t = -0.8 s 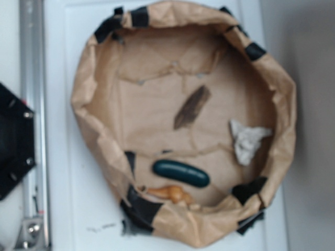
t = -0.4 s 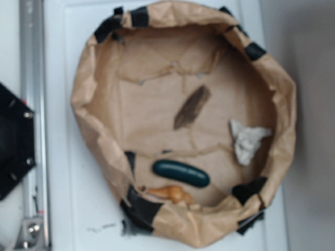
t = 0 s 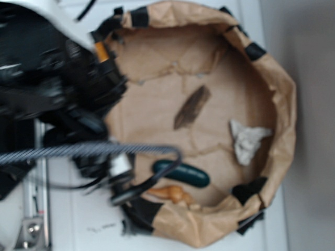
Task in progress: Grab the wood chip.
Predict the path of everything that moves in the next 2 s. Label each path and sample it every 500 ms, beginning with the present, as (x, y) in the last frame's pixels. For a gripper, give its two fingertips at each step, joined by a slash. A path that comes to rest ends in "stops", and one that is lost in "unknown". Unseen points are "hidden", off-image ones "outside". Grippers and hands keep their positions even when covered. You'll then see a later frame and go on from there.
brown wood chip: (192, 107) hidden hidden hidden (193, 98)
black robot gripper: (107, 97)/(111, 152) (141, 94)/(148, 140) (174, 91)/(185, 128) (190, 90)/(197, 118) (198, 87)/(201, 110)

